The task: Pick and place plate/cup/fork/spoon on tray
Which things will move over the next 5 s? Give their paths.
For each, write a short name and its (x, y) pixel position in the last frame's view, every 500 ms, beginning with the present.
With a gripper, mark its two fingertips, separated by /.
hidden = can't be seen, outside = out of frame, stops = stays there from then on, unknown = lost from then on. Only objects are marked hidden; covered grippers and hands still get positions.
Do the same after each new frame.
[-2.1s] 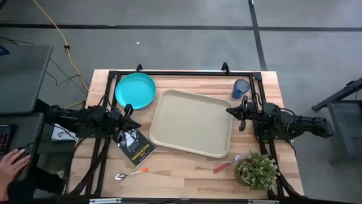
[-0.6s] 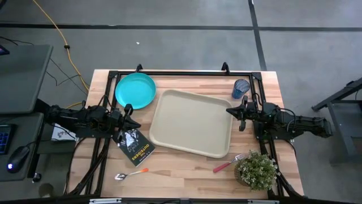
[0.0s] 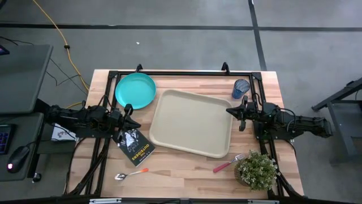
robot's left gripper: (140, 127)/(140, 127) (140, 127)/(140, 127) (140, 127)/(140, 127) (140, 126)/(140, 126) (143, 110)/(143, 114) (147, 105)/(150, 113) (143, 103)/(148, 108) (140, 105)/(145, 110) stops

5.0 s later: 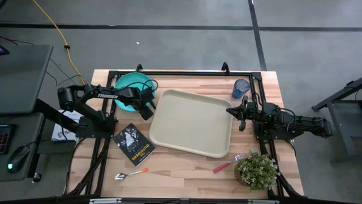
teal plate: (134, 91) (131, 90) (131, 90) (131, 90) (133, 90) (137, 86) (144, 81) (154, 89) (171, 104) (191, 121) (190, 124)
robot's left gripper: (142, 106)/(144, 110) (141, 105)/(142, 106) (142, 106)/(142, 106) (142, 106)/(142, 106) (143, 103)/(143, 103) (150, 99)/(150, 99) (154, 96)/(154, 96) (160, 106)/(160, 106) (179, 130)/(179, 130) (190, 148)/(190, 148) (187, 144)/(187, 144)

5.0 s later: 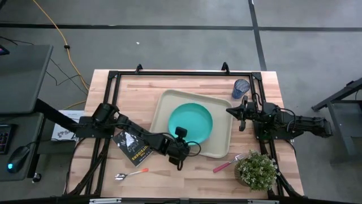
robot's left gripper: (187, 144)/(187, 144) (188, 147)/(188, 147) (185, 137)/(185, 137) (186, 139)/(186, 139) (187, 139)/(186, 139) (187, 138)/(186, 140) (187, 135)/(186, 142) (187, 134)/(185, 143) (187, 134)/(185, 142) (184, 133)/(183, 143) (169, 119)/(169, 131)

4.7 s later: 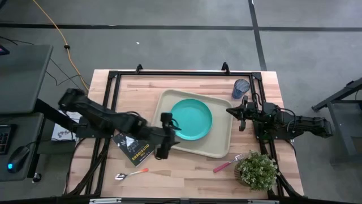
robot's left gripper: (181, 130)/(180, 141) (159, 109)/(161, 120) (152, 105)/(153, 115) (150, 103)/(151, 113) (145, 100)/(146, 110) (146, 102)/(147, 112) stops
robot's right gripper: (226, 110)/(226, 110) (226, 110)/(226, 110) (226, 110)/(226, 110) (226, 110)/(226, 110) (226, 109)/(226, 109) (228, 106)/(228, 106) (230, 105)/(230, 105) (233, 96)/(233, 94) (228, 87)/(236, 85) (229, 90)/(237, 87) (233, 91)/(241, 88)

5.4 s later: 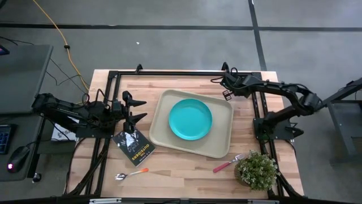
robot's left gripper: (146, 103)/(147, 113) (146, 103)/(147, 113) (146, 103)/(147, 113) (146, 103)/(147, 113) (146, 103)/(147, 113) (147, 104)/(148, 114) (147, 104)/(148, 114) (150, 109)/(150, 118) (144, 153)/(143, 162) (132, 168)/(130, 178) (131, 169)/(130, 179)
robot's right gripper: (237, 90)/(238, 89) (221, 105)/(221, 105) (218, 119)/(218, 119) (218, 117)/(218, 117) (217, 117)/(220, 113) (220, 109)/(224, 104) (224, 106)/(228, 100) stops

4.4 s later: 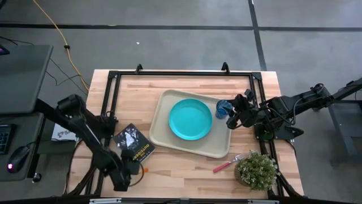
spoon with orange handle: (131, 173) (131, 173) (131, 173) (131, 176) (133, 176) (146, 146) (160, 114) (152, 107) (159, 106) (164, 106) (164, 106)
robot's left gripper: (133, 168)/(131, 178) (131, 169)/(130, 179) (130, 170)/(130, 176) (129, 175)/(129, 175) (129, 177)/(129, 177) (147, 140)/(147, 140) (158, 111)/(158, 111) (152, 109)/(152, 109) (162, 106)/(162, 106) stops
robot's right gripper: (223, 107)/(227, 101) (223, 107)/(227, 101) (223, 107)/(227, 101) (223, 107)/(227, 101) (223, 107)/(227, 101) (215, 110)/(219, 104) (200, 111)/(203, 105) (185, 110)/(187, 104) (177, 110)/(179, 105) (177, 106)/(180, 101) (178, 108)/(180, 102)

